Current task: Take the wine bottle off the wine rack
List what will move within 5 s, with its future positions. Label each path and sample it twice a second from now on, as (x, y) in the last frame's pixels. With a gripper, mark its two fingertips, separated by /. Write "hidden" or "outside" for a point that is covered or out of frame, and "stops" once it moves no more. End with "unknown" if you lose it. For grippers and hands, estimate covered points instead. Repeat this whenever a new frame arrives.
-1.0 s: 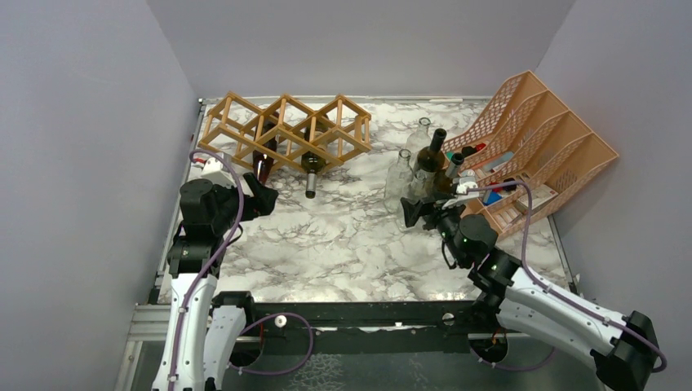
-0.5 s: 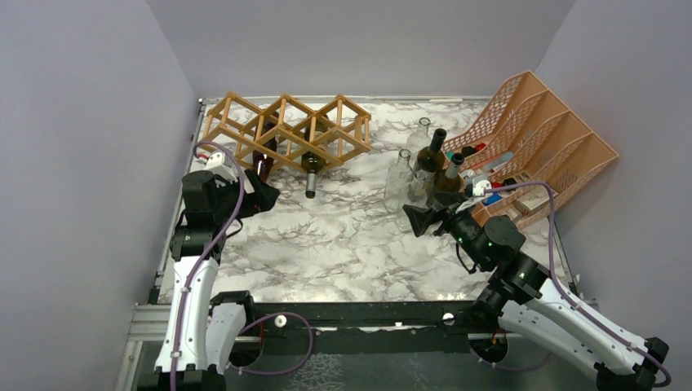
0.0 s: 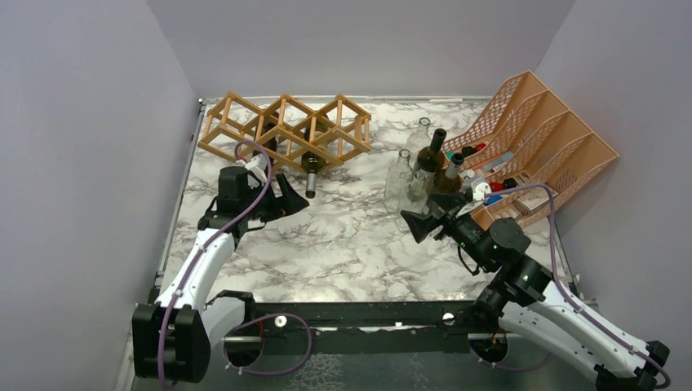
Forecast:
green wine bottle with brown label: (315, 151) (315, 151) (315, 151) (315, 151) (314, 153) (313, 164) (310, 183) (311, 200) (313, 214) (315, 222) (317, 229)
robot's left gripper: (287, 208)/(307, 202) (305, 194)/(323, 187) (306, 184)/(318, 179) (310, 182)/(320, 178) (313, 182)/(319, 179) (309, 196)/(316, 194) (302, 215)/(308, 212) (295, 232)/(302, 229) (294, 239)/(301, 237) (292, 245)/(300, 244) (291, 252)/(299, 252)
robot's right gripper: (403, 210)/(430, 194) (412, 209)/(438, 192) (413, 210)/(440, 192) (412, 210)/(439, 192) (412, 210)/(438, 193) (411, 210)/(437, 193) (407, 210)/(434, 193) (405, 206)/(432, 188) (383, 201)/(406, 177) (330, 254)/(341, 218) (326, 263)/(327, 227)

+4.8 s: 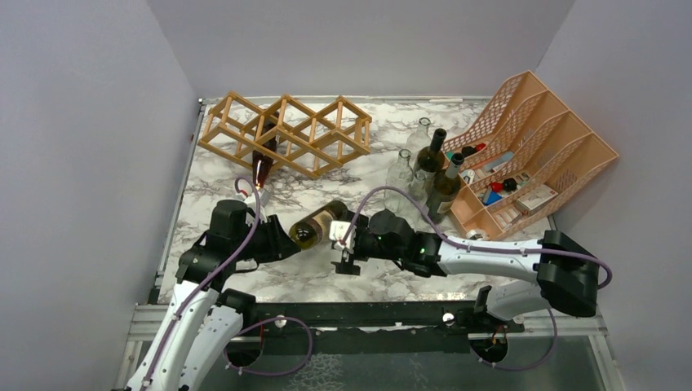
green wine bottle with brown label: (317, 227) (317, 234) (318, 240) (335, 245) (353, 212) (360, 197) (365, 198) (370, 202) stops
robot's left gripper: (291, 249)/(299, 248) (289, 257)/(297, 257) (289, 255)/(296, 255) (271, 216)/(299, 222) (265, 218)/(294, 220) (260, 213)/(289, 215) (260, 212)/(289, 214) (260, 212)/(289, 214) (260, 211)/(289, 213) (263, 206)/(292, 208) (253, 123)/(288, 127)
robot's right gripper: (331, 261)/(336, 226) (313, 261)/(312, 225) (307, 259)/(305, 231) (322, 263)/(327, 234) (336, 215)/(358, 197) (344, 193)/(369, 182) (344, 194)/(368, 183) (348, 198)/(377, 186) (353, 204)/(381, 191) (375, 227)/(402, 211) (409, 157)/(448, 146)

